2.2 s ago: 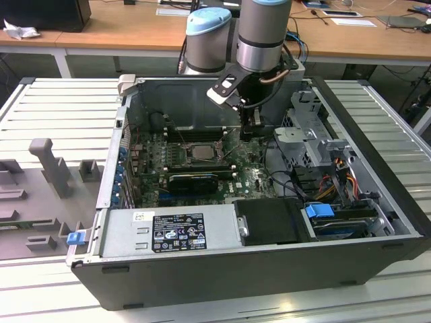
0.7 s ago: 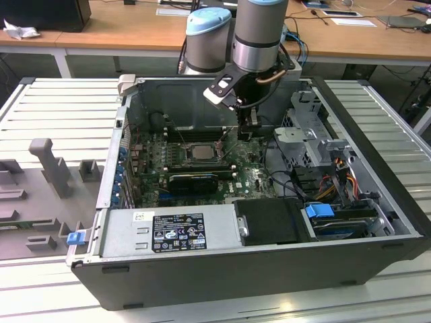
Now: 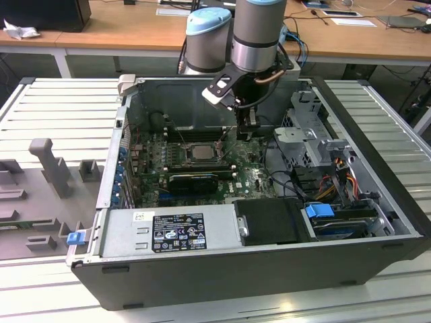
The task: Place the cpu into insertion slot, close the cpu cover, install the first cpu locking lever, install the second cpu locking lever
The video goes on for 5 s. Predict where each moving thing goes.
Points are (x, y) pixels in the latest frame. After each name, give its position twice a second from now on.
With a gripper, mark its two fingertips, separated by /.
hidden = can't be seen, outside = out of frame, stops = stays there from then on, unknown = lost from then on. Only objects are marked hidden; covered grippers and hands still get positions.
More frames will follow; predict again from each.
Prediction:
gripper: (241, 140)/(241, 140) (241, 140)/(241, 140) (240, 140)/(240, 140) (240, 140)/(240, 140) (240, 140)/(239, 140) (238, 140)/(238, 140) (237, 140)/(237, 140) (235, 140)/(235, 140) (234, 140)/(234, 140) (233, 140)/(233, 140) (231, 140)/(230, 140)

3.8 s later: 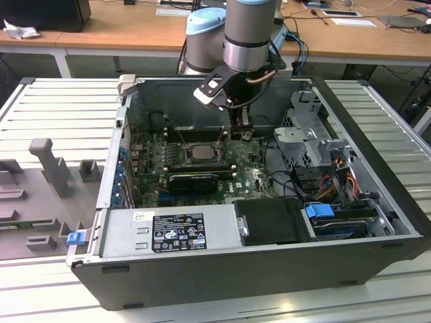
metal CPU socket cover: (221, 140) (220, 140) (220, 140) (219, 140) (218, 140) (212, 143) (203, 151) stops
gripper: (235, 140)/(235, 140) (233, 140)/(233, 140) (231, 140)/(231, 140) (230, 140)/(229, 140) (227, 140)/(227, 140) (224, 140)/(224, 140) (222, 143)/(222, 143) (215, 145)/(215, 145) (211, 146)/(211, 146) stops

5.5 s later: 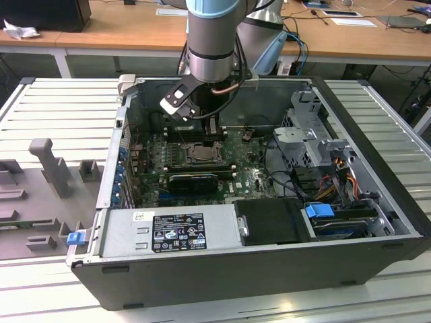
gripper: (208, 147)/(208, 147) (205, 147)/(205, 147) (203, 147)/(203, 147) (204, 144)/(203, 144) (204, 137)/(204, 137) (204, 135)/(204, 135) (204, 130)/(204, 130) stops

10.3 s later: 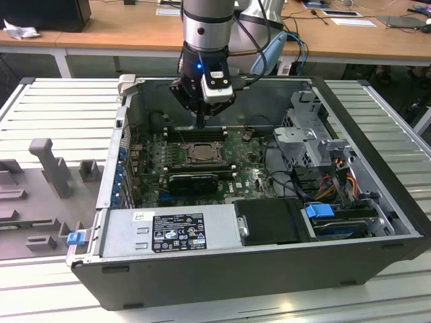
gripper: (201, 128)/(201, 128) (201, 128)/(200, 128) (197, 129)/(197, 129) (193, 129)/(193, 129) (189, 130)/(189, 130) (187, 131)/(187, 131) (179, 131)/(179, 131) (174, 132)/(173, 132) (168, 132)/(168, 132) (168, 128)/(168, 128) (171, 127)/(171, 127)

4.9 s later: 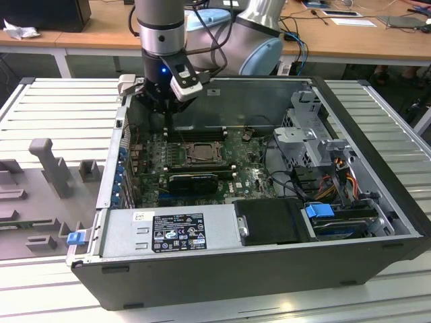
metal CPU locking lever: (180, 133) (188, 133) (196, 135) (199, 137) (199, 137) (199, 137) (200, 137) (200, 138) stops
gripper: (170, 127)/(170, 127) (183, 127)/(182, 127) (193, 126)/(193, 126) (193, 127)/(193, 127) (196, 130)/(195, 130) (199, 132)/(198, 132) (201, 133)/(201, 133) (202, 133)/(202, 133) (205, 134)/(204, 134) (206, 136)/(206, 136) (207, 138)/(207, 138)

